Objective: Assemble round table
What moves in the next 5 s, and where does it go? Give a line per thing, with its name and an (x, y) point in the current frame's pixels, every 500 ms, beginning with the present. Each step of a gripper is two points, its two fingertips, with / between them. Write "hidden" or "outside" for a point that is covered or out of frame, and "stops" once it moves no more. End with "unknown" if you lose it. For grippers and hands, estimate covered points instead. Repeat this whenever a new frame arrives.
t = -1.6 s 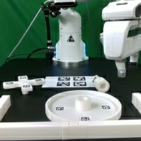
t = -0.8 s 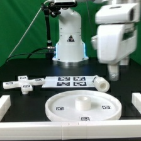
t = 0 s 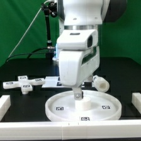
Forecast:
white round tabletop: (84, 107) (84, 107) (83, 107) (86, 108) (90, 108) (101, 109) stops
gripper: (80, 97)/(87, 89) (81, 106)/(88, 96) (78, 110)/(85, 101) (79, 108)/(84, 102) (87, 109)/(91, 103) (98, 110)/(101, 103) (96, 111)/(101, 101) (92, 93)/(99, 85) (90, 84)/(100, 78) (89, 82)/(107, 78) (90, 82)/(112, 80)

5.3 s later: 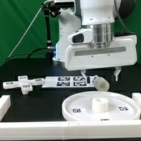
white cylindrical table leg: (100, 83) (100, 83) (100, 83) (100, 83) (100, 83) (100, 83) (100, 83) (101, 76) (102, 72) (105, 72) (106, 68)
gripper: (90, 83)/(113, 81) (91, 82)/(113, 80) (95, 82)/(117, 80) (91, 80)/(112, 79) (94, 82)/(114, 81) (93, 87)/(113, 86) (97, 87)/(110, 86) (97, 83)/(110, 82) (96, 74)/(109, 72) (99, 74)/(113, 71) (101, 69)/(115, 66)

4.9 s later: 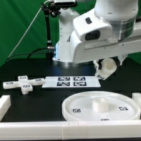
white round tabletop: (101, 109) (101, 109) (101, 109) (101, 109) (101, 109) (101, 109) (101, 109) (101, 108) (99, 109) (98, 109) (98, 109)
white cylindrical table leg: (106, 69) (107, 64) (107, 69) (105, 74) (104, 77) (103, 81) (103, 84) (102, 86) (101, 87) (98, 88) (98, 88)
gripper: (101, 68)/(115, 65) (100, 63)/(116, 60) (100, 60)/(117, 57) (97, 64)/(114, 62) (97, 66)/(113, 64) (96, 71)/(112, 70) (96, 75)/(112, 73) (95, 76)/(112, 74) (92, 77)/(109, 75) (88, 76)/(111, 74) (86, 70)/(113, 68)

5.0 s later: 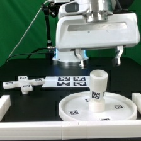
white round tabletop: (98, 109) (98, 109) (98, 109) (98, 109) (98, 109) (98, 109) (99, 109) (99, 109) (101, 109) stops
gripper: (86, 70)/(113, 68) (87, 70)/(114, 68) (83, 77)/(109, 73) (87, 77)/(112, 71) (88, 81)/(113, 74) (84, 83)/(109, 76) (90, 82)/(105, 77) (90, 81)/(107, 79) (92, 77)/(107, 79) (93, 76)/(106, 79) (95, 76)/(101, 80)

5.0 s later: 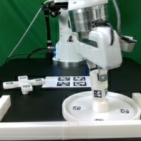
white cylindrical table leg: (99, 87) (101, 87) (103, 87) stops
gripper: (95, 76)/(101, 80) (103, 75)/(101, 81) (104, 74)/(102, 83) (100, 74)/(109, 81) (96, 74)/(117, 76) (96, 75)/(122, 74) (97, 78)/(122, 73) (98, 80)/(119, 72) (103, 82)/(113, 73) (105, 84)/(106, 75) (105, 84)/(105, 78)

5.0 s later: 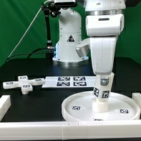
white cylindrical table leg: (103, 88) (103, 88) (102, 88) (100, 88) (99, 88) (98, 88) (99, 88) (101, 88) stops
gripper: (105, 84)/(105, 78) (104, 84)/(106, 78) (98, 84)/(108, 79) (92, 83)/(108, 80) (90, 82)/(107, 81) (89, 82)/(105, 82) (93, 81)/(104, 82) (100, 80)/(105, 83) (99, 80)/(105, 84) (95, 80)/(113, 83) (92, 82)/(117, 81)

